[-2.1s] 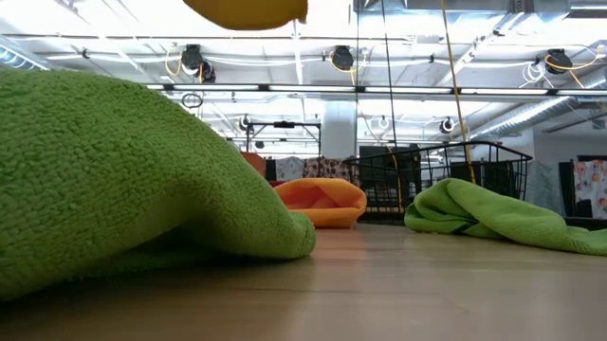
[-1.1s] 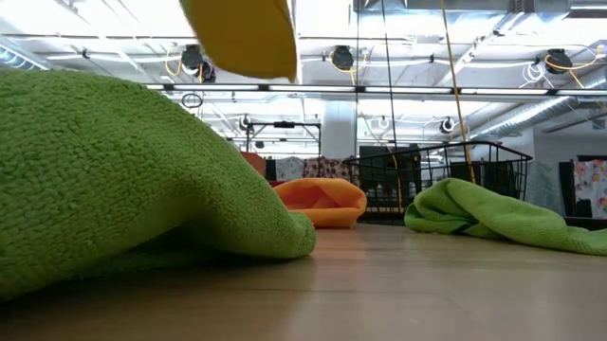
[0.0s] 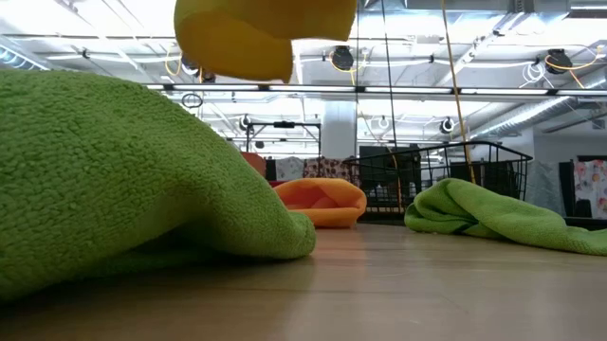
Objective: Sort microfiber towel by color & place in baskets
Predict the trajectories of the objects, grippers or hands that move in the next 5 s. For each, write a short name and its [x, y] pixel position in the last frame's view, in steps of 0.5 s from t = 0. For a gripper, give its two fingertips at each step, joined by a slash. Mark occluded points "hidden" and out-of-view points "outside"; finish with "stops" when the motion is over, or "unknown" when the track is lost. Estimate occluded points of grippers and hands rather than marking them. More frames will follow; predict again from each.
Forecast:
yellow towel: [256, 30] hidden hidden [224, 21] [233, 29] [248, 30] [254, 29] [260, 27] [258, 22] [251, 17] [231, 15]

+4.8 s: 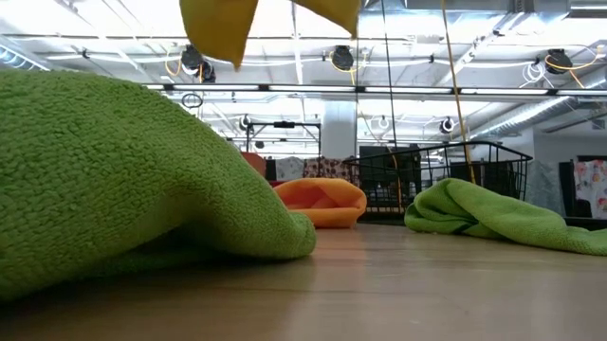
yellow towel: [254, 19] [222, 14] [228, 16] [235, 19] [235, 47] [228, 123] [228, 163] hidden hidden hidden hidden
robot's left gripper: outside outside outside outside [264, 8]/[264, 9] [241, 117]/[241, 118] [229, 161]/[234, 165] [219, 151]/[229, 160] [226, 104]/[232, 86] [221, 76]/[204, 50] [214, 75]/[195, 45]
robot's right gripper: outside outside outside outside outside/[333, 6] outside/[339, 15] outside/[339, 15] [331, 0]/[342, 18] [331, 3]/[342, 20] [326, 37]/[346, 38] [319, 150]/[339, 142]

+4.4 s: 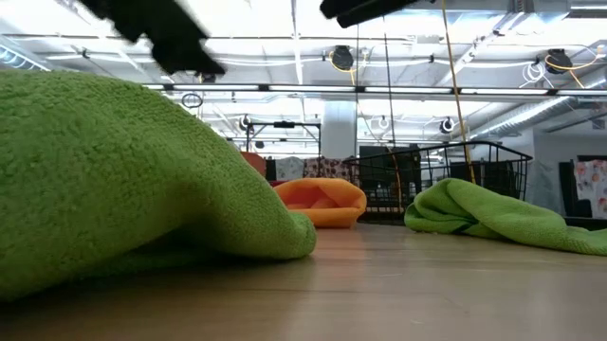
orange towel with white tag: [318, 203] [318, 204] [319, 205] [320, 206] [307, 185] [337, 108] [354, 61] [354, 70] [300, 79] [267, 66] [261, 55]
robot's left gripper: [223, 74]/[206, 46] [215, 75]/[196, 47] [212, 88]/[192, 58] [212, 106]/[192, 84] [223, 91]/[203, 67] outside outside outside [266, 14]/[266, 13] outside outside
robot's right gripper: [326, 17]/[341, 26] [322, 137]/[344, 129] [300, 165]/[319, 154] [311, 202]/[326, 189] [307, 149]/[308, 149] outside outside outside outside [344, 45]/[353, 49] [325, 117]/[334, 115]

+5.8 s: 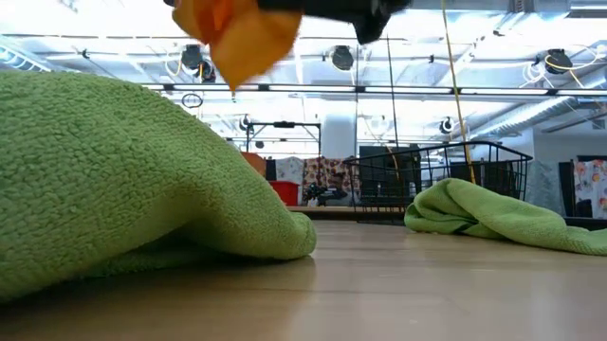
orange towel with white tag: [241, 34] [252, 32] [257, 29] [263, 28] [264, 26] [269, 23] [275, 21] [257, 21] [248, 23] [248, 25] [270, 19]
robot's right gripper: [264, 5]/[264, 6] outside outside outside outside outside outside outside outside outside outside

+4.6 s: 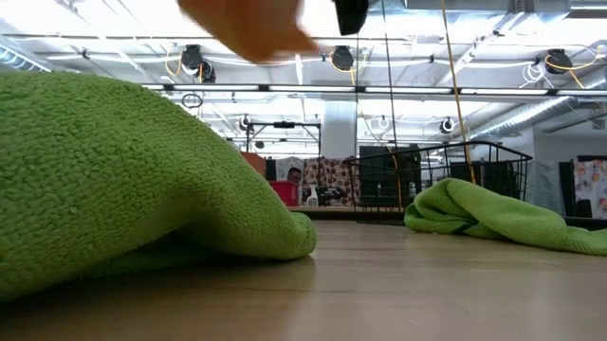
orange towel with white tag: [249, 26] [275, 18] [294, 9] [319, 7] [384, 4] [432, 21] [434, 30] [440, 72] [451, 110] [474, 133] [479, 150]
robot's right gripper: outside outside outside outside outside outside [423, 12]/[424, 12] [415, 67]/[416, 67] [440, 96]/[441, 96] [462, 122]/[463, 121] [468, 144]/[469, 144]

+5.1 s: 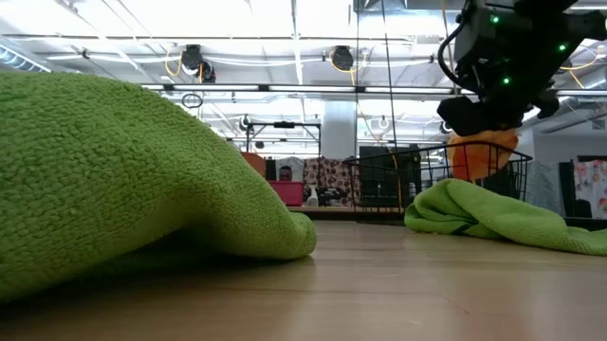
orange towel with white tag: [480, 153] [480, 161] [477, 170] [467, 176] stops
robot's right gripper: [468, 146]/[468, 145] [470, 158]/[471, 158] [463, 157]/[476, 155] [449, 118]/[472, 116] [559, 64]/[546, 92] outside outside outside outside outside outside

